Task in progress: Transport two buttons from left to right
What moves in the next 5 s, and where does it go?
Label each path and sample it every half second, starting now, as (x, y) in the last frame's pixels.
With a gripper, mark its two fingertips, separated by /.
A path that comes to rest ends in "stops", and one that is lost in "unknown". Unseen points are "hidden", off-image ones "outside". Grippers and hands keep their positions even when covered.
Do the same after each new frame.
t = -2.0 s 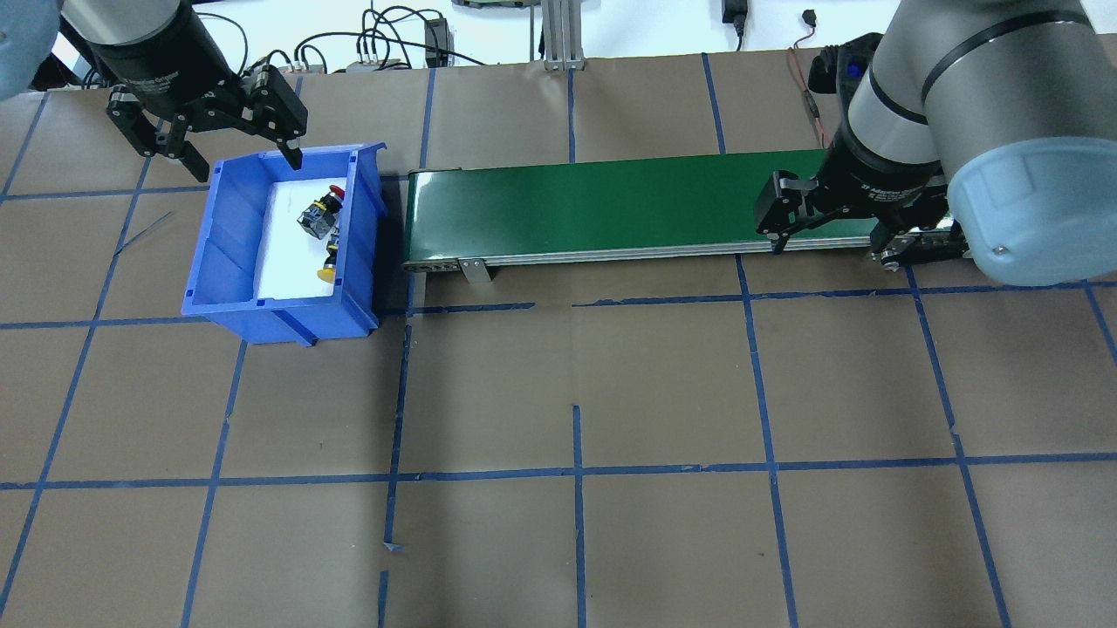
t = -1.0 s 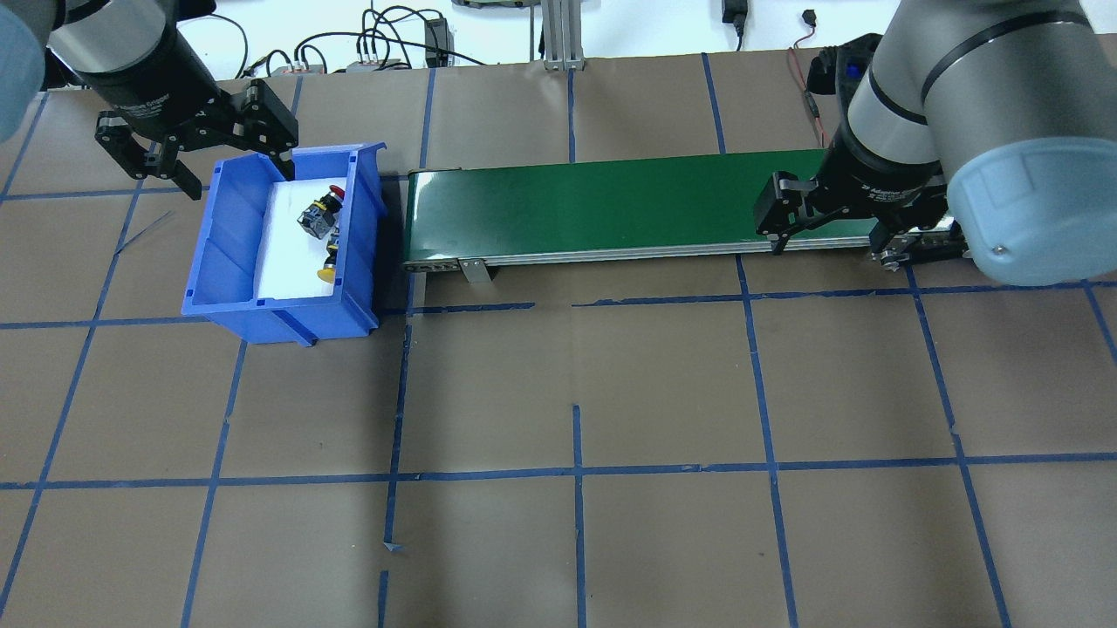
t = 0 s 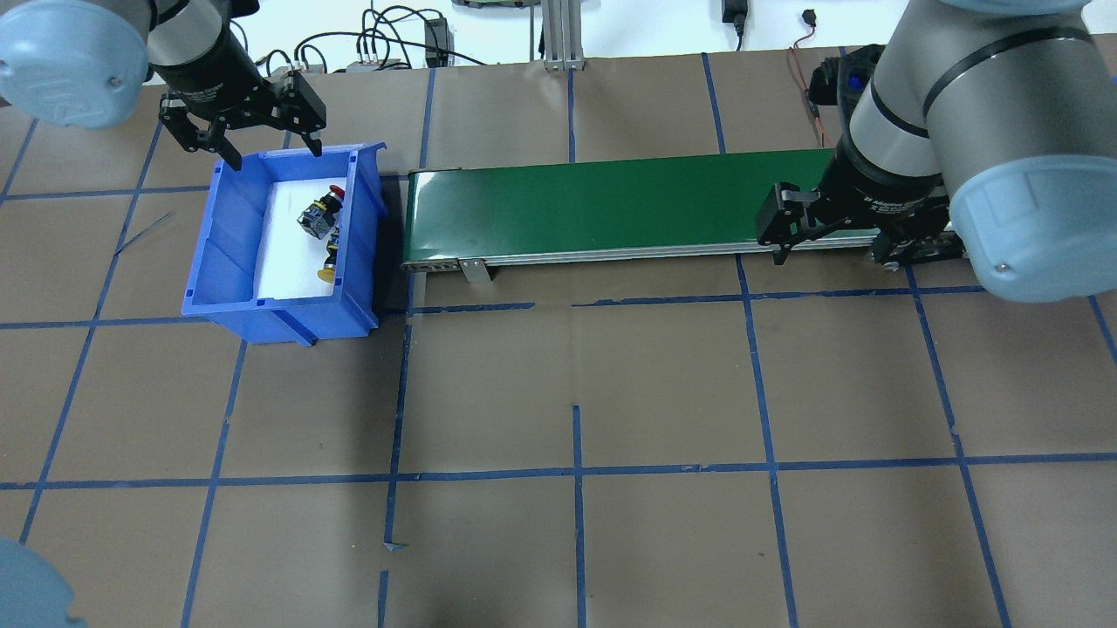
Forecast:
red push button: (321, 211) (321, 211) (321, 211) (321, 211) (321, 211) (321, 211) (321, 211) (321, 211) (319, 209) (311, 205) (269, 170)
robot's left gripper: (242, 164)/(316, 151) (229, 159)/(296, 147) (237, 167)/(298, 161) (248, 178)/(305, 175) (252, 188)/(309, 189) (260, 191)/(317, 191) (275, 203)/(330, 204) (282, 214)/(336, 215) (290, 218)/(335, 219) (301, 207)/(320, 207) (263, 173)/(285, 173)

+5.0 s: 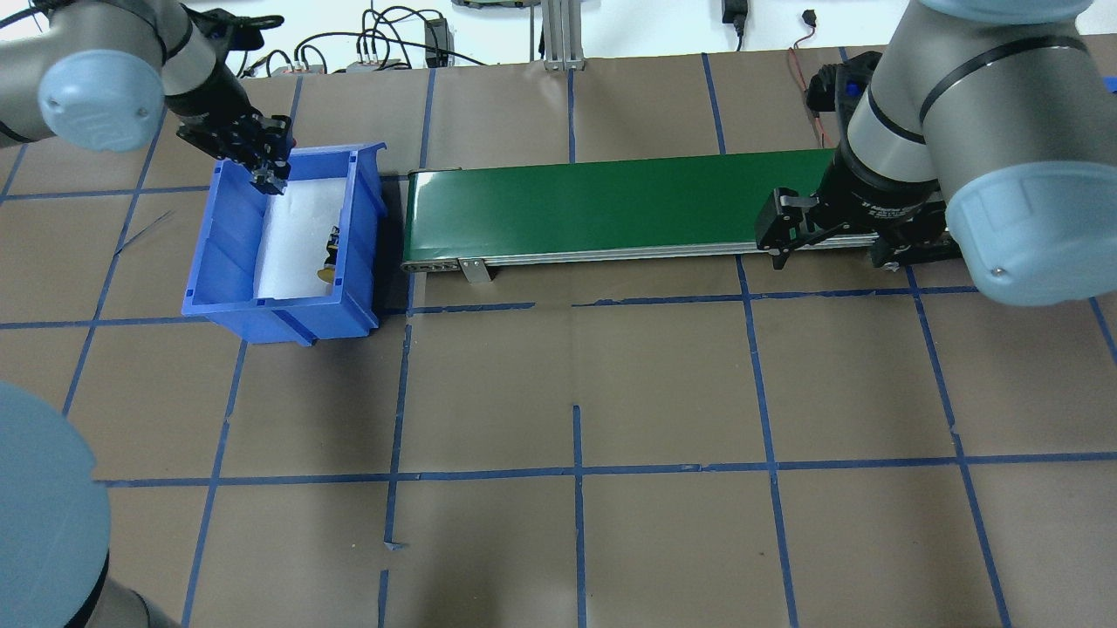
red push button: (269, 171) (273, 160) (379, 159) (430, 164) (443, 171) (454, 177) (461, 178) (467, 180) (475, 180) (483, 180) (491, 180)
robot's left gripper: (265, 174)/(287, 175) (295, 159)/(320, 158) (383, 161)/(407, 159) (425, 169)/(447, 166) (428, 173)/(456, 169) (391, 155)/(453, 149) (293, 127)/(357, 130) (252, 130)/(313, 142) (253, 158)/(305, 168) (270, 180)/(299, 184) (287, 198)/(316, 201)

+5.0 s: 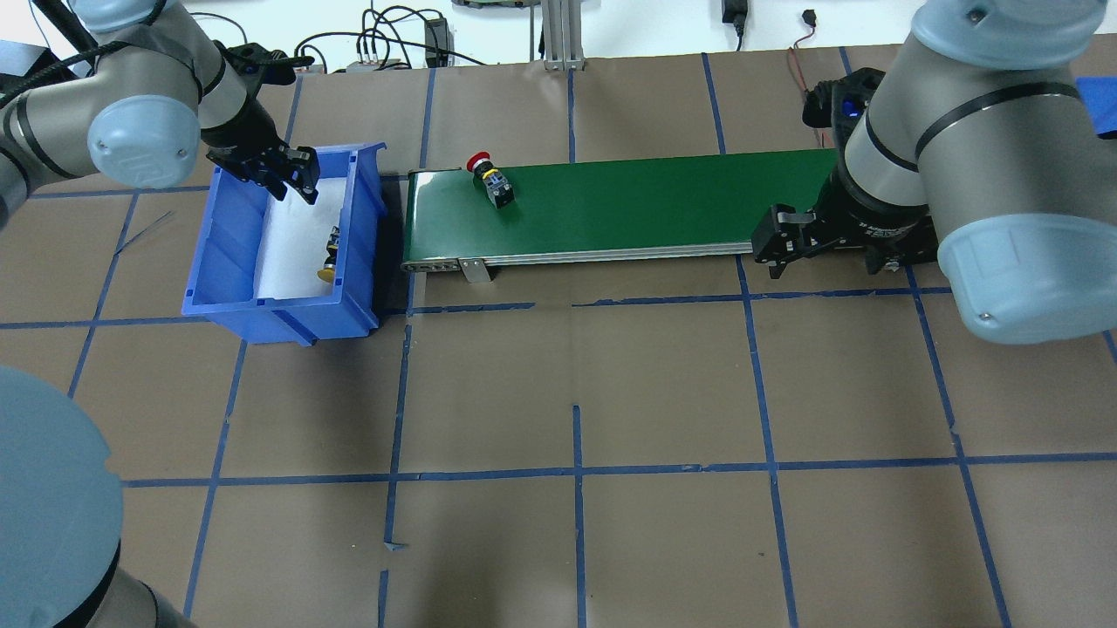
red push button: (490, 180) (500, 178) (509, 178) (518, 178) (526, 178) (534, 178) (543, 178) (553, 177) (564, 176) (573, 176) (582, 176)
robot's left gripper: (287, 198)/(315, 201) (302, 213)/(329, 215) (307, 225)/(333, 227) (311, 230)/(336, 232) (313, 234)/(336, 235) (317, 235)/(340, 236) (316, 235)/(339, 236) (318, 231)/(341, 232) (319, 232)/(341, 233) (316, 233)/(338, 234) (312, 242)/(334, 243)
robot's right gripper: (777, 268)/(866, 263) (783, 219)/(875, 214) (781, 187)/(874, 181) (747, 183)/(836, 175) (696, 164)/(776, 158) (653, 155)/(724, 151) (610, 159)/(677, 155) (594, 173)/(659, 169) (573, 178)/(636, 173) (569, 185)/(631, 179) (572, 189)/(631, 181)

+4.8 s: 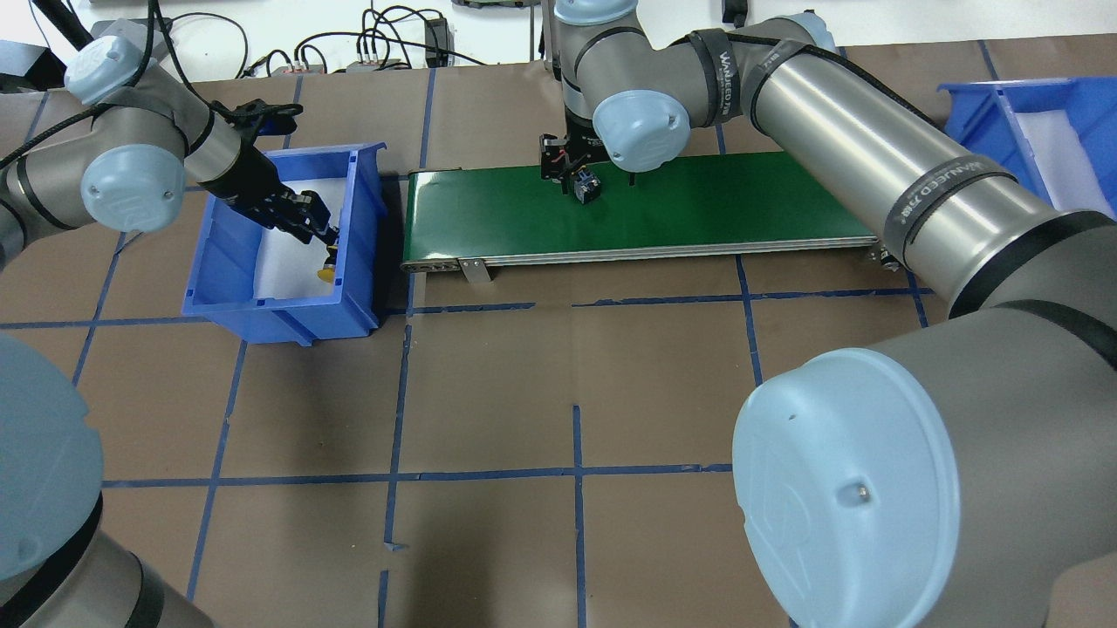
red push button: (579, 176) (587, 176) (595, 175) (668, 153) (765, 124) (909, 110) (1054, 117) (1092, 120) (1082, 120) (1061, 124) (1049, 133)
robot's right gripper: (570, 189)/(630, 181) (575, 189)/(631, 181) (586, 193)/(619, 188) (624, 177)/(645, 173) (752, 142)/(774, 136) (916, 126)/(939, 119) (1077, 137)/(1100, 129) outside (1096, 136)/(1115, 128) (1074, 139)/(1093, 131) (1058, 148)/(1077, 140)

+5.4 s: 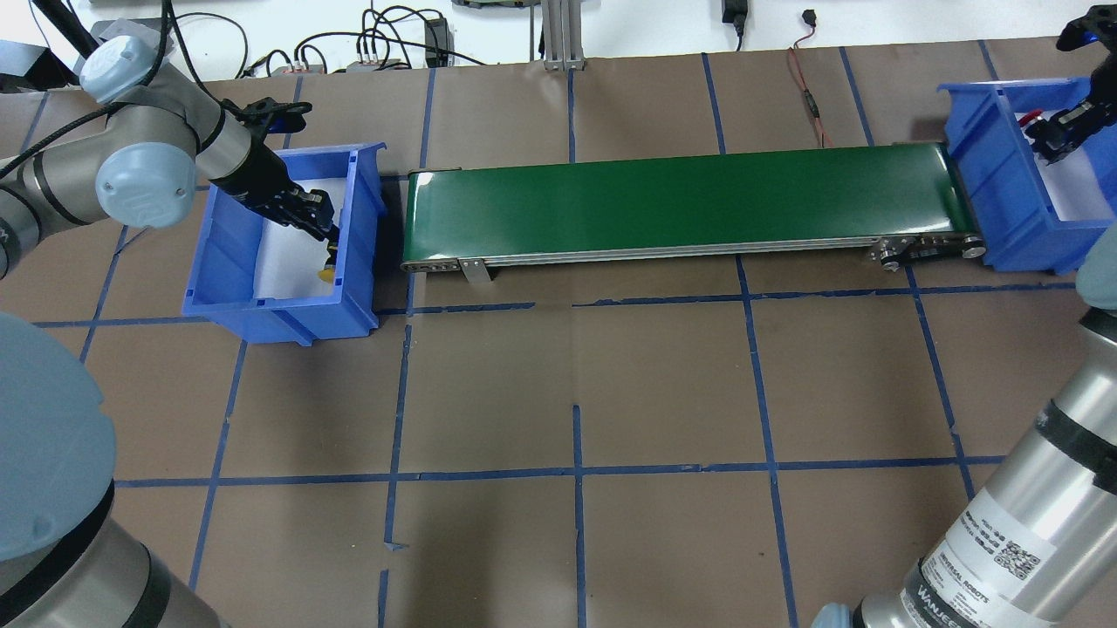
yellow push button: (332, 258) (332, 258) (332, 258) (329, 257) (324, 255) (315, 251) (293, 241) stops
robot's left gripper: (325, 236)/(337, 237) (313, 229)/(325, 230) (320, 225)/(332, 226) (327, 231)/(338, 232) (325, 232)/(337, 233) (291, 231)/(303, 232) (264, 225)/(277, 225) (272, 217)/(286, 217) (272, 215)/(303, 215) (253, 221)/(292, 222) (263, 226)/(302, 225)
robot's right gripper: (1054, 150)/(1072, 143) (1043, 157)/(1082, 141) (1056, 140)/(1110, 119) (1095, 97)/outside (1048, 44)/(1112, 9) (890, 19)/outside (755, 40)/(825, 11) (719, 98)/(798, 87) (735, 123)/(816, 114) (743, 135)/(824, 126) (740, 142)/(821, 133)

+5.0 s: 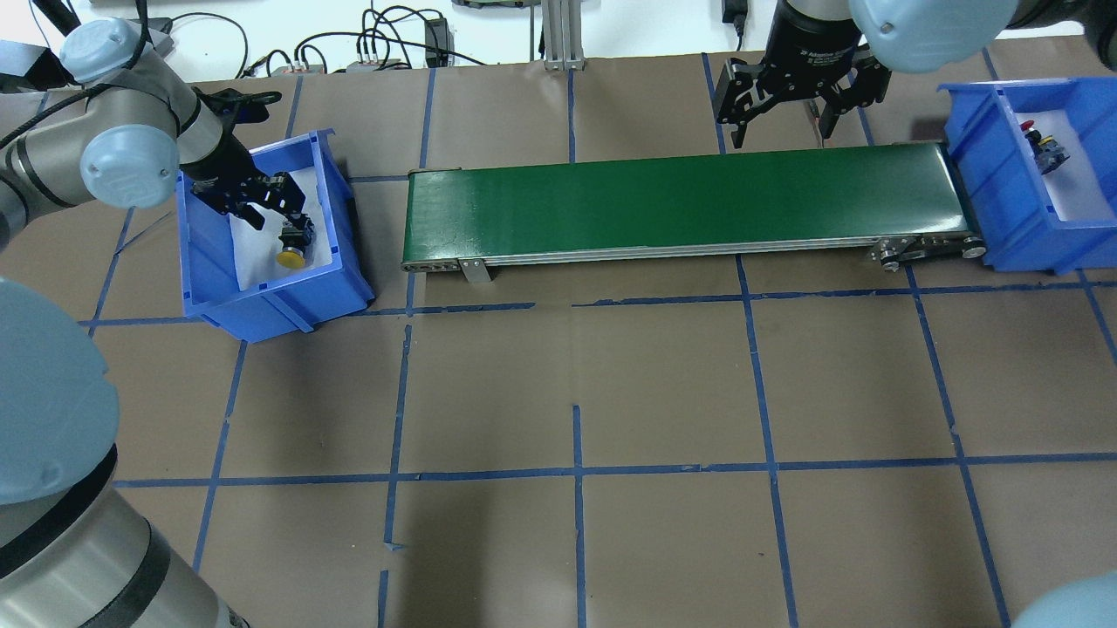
yellow push button: (295, 241) (294, 241) (289, 239) (285, 225) (267, 193) (265, 175) (276, 174) (284, 170) (264, 154) (283, 141) (375, 150)
robot's left gripper: (263, 226)/(301, 226) (269, 229)/(307, 227) (282, 232)/(304, 231) (276, 214)/(297, 214) (257, 181)/(279, 181) (255, 161)/(277, 162) (269, 162)/(292, 162) (277, 158)/(299, 158) (256, 139)/(280, 140) (267, 122)/(295, 123) (392, 139)/(420, 138)

